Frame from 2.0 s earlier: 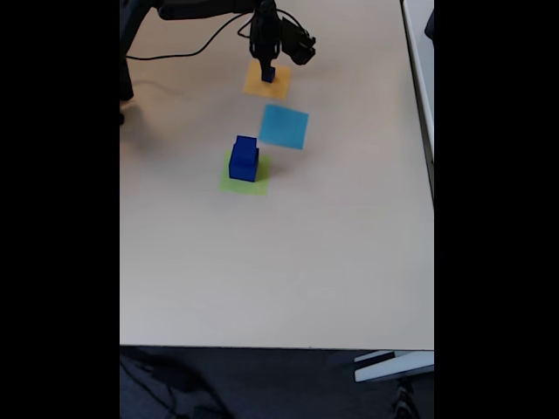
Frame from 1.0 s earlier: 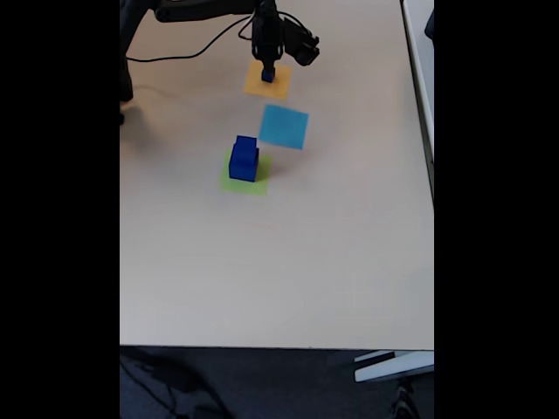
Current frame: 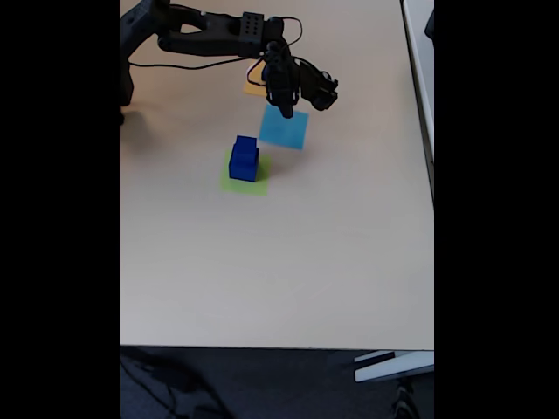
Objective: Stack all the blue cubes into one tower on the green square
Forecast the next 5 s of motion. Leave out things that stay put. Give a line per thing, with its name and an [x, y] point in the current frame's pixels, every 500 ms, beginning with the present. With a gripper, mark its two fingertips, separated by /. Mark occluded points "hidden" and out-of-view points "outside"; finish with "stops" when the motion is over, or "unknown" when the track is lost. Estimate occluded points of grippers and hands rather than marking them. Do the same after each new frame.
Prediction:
gripper: [293, 111]/[293, 113] [286, 116]/[286, 118] [283, 121]/[283, 123] [286, 122]/[285, 131] [303, 71]/[303, 81] [281, 37]/[276, 51] [280, 51]/[274, 72] [278, 56]/[270, 78] [274, 64]/[268, 84] [277, 67]/[274, 76] [277, 70]/[276, 75]

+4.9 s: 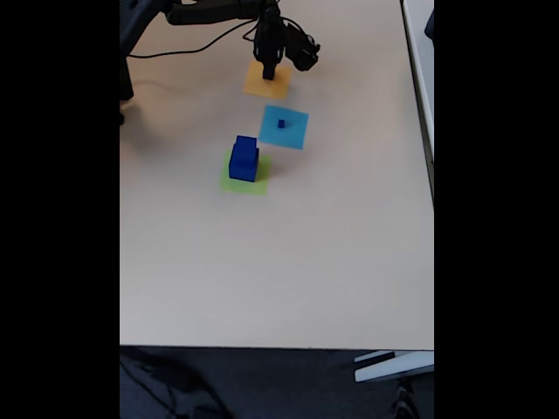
small blue cube: [269, 72] [272, 72] [278, 69] [271, 80] [258, 101] [254, 120] [253, 129] [251, 133] [249, 136] stops
gripper: [277, 70]/[276, 75] [280, 72]/[279, 77] [286, 67]/[286, 73] [280, 74]/[280, 81] [264, 101]/[263, 107] [262, 116]/[261, 123] [260, 125]/[259, 132] [256, 131]/[254, 138] [253, 135]/[252, 141] stops

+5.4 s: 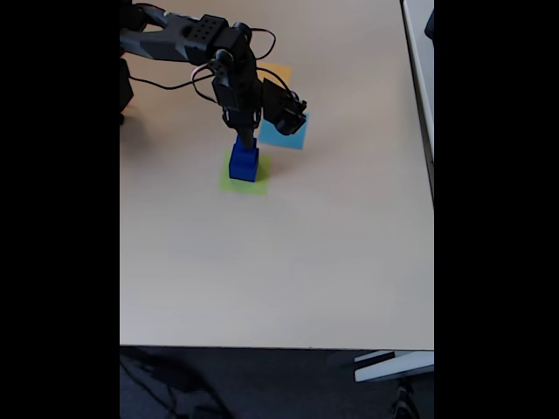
gripper: [253, 135]/[251, 144] [253, 135]/[251, 149] [255, 135]/[252, 150] [253, 122]/[250, 139] [287, 54]/[288, 71] [320, 49]/[323, 66] [301, 80]/[304, 94] [293, 101]/[296, 117] [286, 109]/[288, 125] [283, 114]/[284, 129] [280, 117]/[282, 128]

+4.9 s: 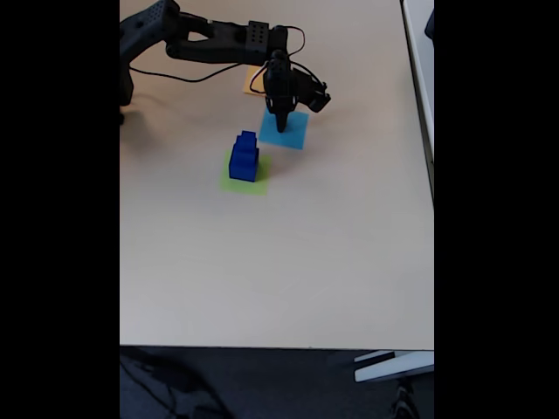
tiny blue cube: hidden hidden [283, 123] [280, 120] [275, 90] [259, 84] [247, 100] [248, 115] [251, 127] [250, 131] [249, 132]
gripper: [281, 117]/[282, 129] [281, 119]/[281, 126] [282, 119]/[282, 121] [280, 118]/[280, 120] [279, 84]/[279, 86] [253, 82]/[253, 84] [248, 97]/[247, 100] [250, 118]/[249, 120] [252, 125]/[252, 128] [250, 130]/[249, 133] [250, 131]/[249, 134]

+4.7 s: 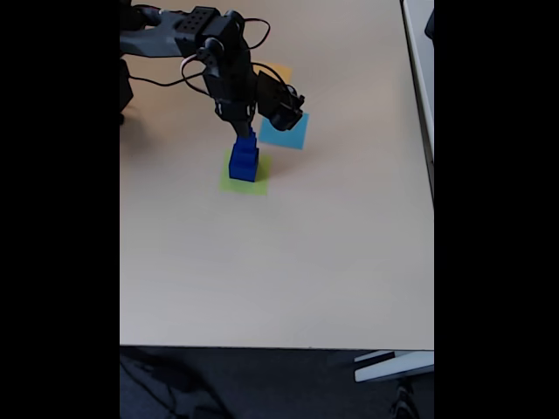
gripper: [249, 131]/[249, 133] [249, 132]/[249, 134] [249, 132]/[249, 134] [249, 132]/[248, 135] [249, 132]/[248, 134] [250, 130]/[249, 134] [250, 131]/[248, 138] [250, 132]/[247, 144] [251, 127]/[249, 144] [242, 30]/[244, 41] [218, 48]/[218, 48]

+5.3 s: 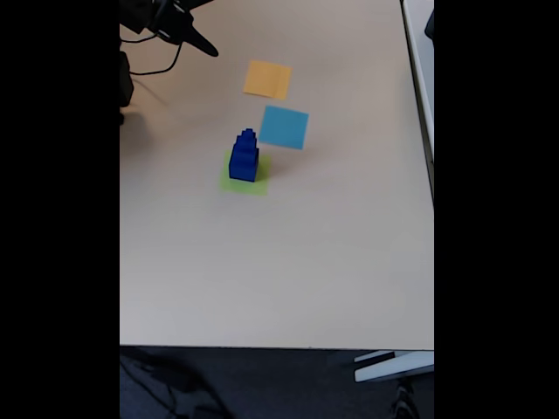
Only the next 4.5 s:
gripper: [219, 56]/[219, 56] [222, 66]/[222, 66] [218, 93]/[218, 93] [202, 109]/[202, 109] stops

